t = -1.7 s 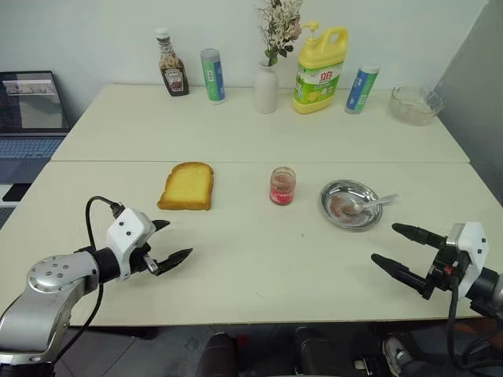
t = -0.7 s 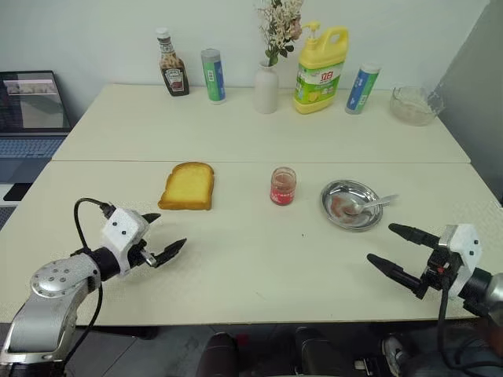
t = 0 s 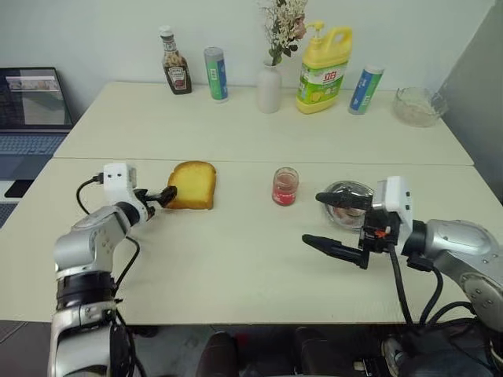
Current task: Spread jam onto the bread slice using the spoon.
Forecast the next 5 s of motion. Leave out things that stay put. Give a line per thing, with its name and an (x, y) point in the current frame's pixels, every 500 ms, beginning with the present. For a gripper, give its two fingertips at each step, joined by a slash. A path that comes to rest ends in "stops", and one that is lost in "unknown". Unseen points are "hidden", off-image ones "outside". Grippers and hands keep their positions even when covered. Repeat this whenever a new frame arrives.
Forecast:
toasted bread slice: (188, 187) (188, 186) (200, 210) (237, 247) (263, 256) (261, 255) (260, 257) stops
left gripper: (176, 188)/(149, 191) (178, 190)/(165, 194) (189, 213)/(185, 218) (226, 245)/(221, 248) (251, 254)/(240, 251) (238, 263)/(216, 250) (253, 239)/(239, 205) (275, 237)/(270, 191) (285, 250)/(283, 201) (284, 251)/(283, 203) (278, 243)/(273, 198)
right gripper: (302, 237)/(315, 196) (303, 235)/(318, 194) (316, 246)/(330, 206) (330, 274)/(340, 230) (330, 288)/(337, 241) (330, 284)/(337, 238) (359, 235)/(384, 211) (384, 205)/(400, 196) (386, 193)/(388, 189) (379, 188)/(381, 184) (384, 186)/(386, 182)

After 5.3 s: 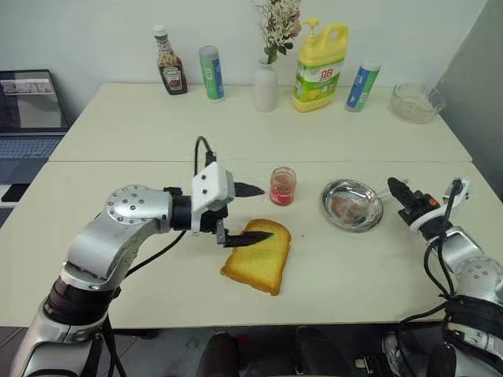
clear plastic spoon: (378, 196) (336, 181) (293, 167) (283, 175) (282, 179) (285, 175) (289, 174) (291, 170) (293, 165) (298, 159) (303, 152)
left gripper: (273, 234)/(265, 192) (260, 230)/(247, 193) (247, 226)/(230, 193) (244, 227)/(227, 195) (244, 229)/(227, 197) (244, 229)/(227, 197) (244, 230)/(228, 198) (245, 230)/(229, 197) (247, 231)/(230, 198) (248, 228)/(232, 196) (255, 221)/(238, 190)
right gripper: (388, 182)/(391, 178) (336, 168)/(340, 164) (285, 154)/(288, 149) (269, 167)/(273, 161) (268, 172)/(271, 167) (275, 167)/(278, 163) (286, 164)/(288, 160) (291, 156)/(293, 152) (295, 148)/(298, 144) (304, 142)/(306, 138) (313, 134)/(315, 130)

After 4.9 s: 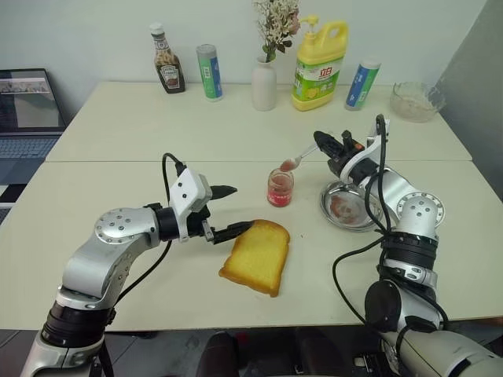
clear plastic spoon: (304, 153) (300, 147) (270, 196) (256, 221) (258, 219) (262, 225) (266, 231) (264, 228) (263, 221) (260, 237) (265, 251)
left gripper: (255, 221)/(237, 190) (255, 221)/(239, 189) (207, 285)/(197, 244) (213, 301)/(206, 256) (216, 300)/(209, 256) (221, 293)/(213, 250) (227, 286)/(218, 244) (229, 284)/(219, 242) (228, 286)/(219, 244) (226, 290)/(217, 248) (225, 293)/(216, 251)
right gripper: (314, 136)/(316, 132) (309, 125)/(311, 121) (270, 171)/(273, 167) (244, 203)/(248, 198) (240, 207)/(244, 201) (253, 209)/(256, 204) (266, 211)/(268, 207) (268, 207)/(270, 203) (267, 200)/(268, 197) (262, 213)/(264, 209) (265, 227)/(267, 223)

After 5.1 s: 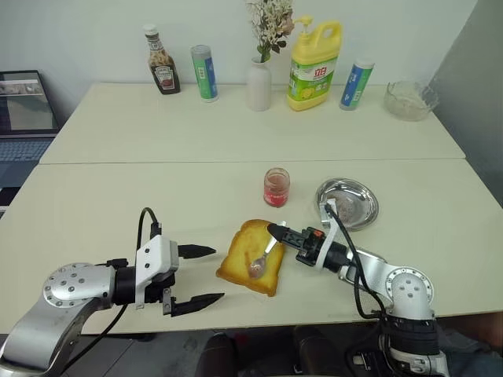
clear plastic spoon: (267, 252) (273, 230) (270, 251) (269, 244) (284, 231) (264, 232) (279, 221) (299, 209) (371, 195) (377, 192) (371, 203)
left gripper: (225, 294)/(216, 251) (223, 292)/(215, 250) (224, 289)/(215, 247) (222, 290)/(215, 248) (222, 289)/(214, 247) (222, 288)/(214, 246) (231, 276)/(222, 234) (244, 256)/(236, 214) (280, 243)/(272, 197) (287, 241)/(277, 196) (288, 239)/(278, 196)
right gripper: (267, 229)/(269, 225) (279, 209)/(281, 206) (273, 226)/(275, 223) (272, 220)/(274, 216) (289, 209)/(291, 206) (268, 210)/(270, 206) (284, 199)/(286, 195) (304, 187)/(307, 183) (381, 180)/(384, 176) (387, 178)/(391, 174) (374, 187)/(379, 187)

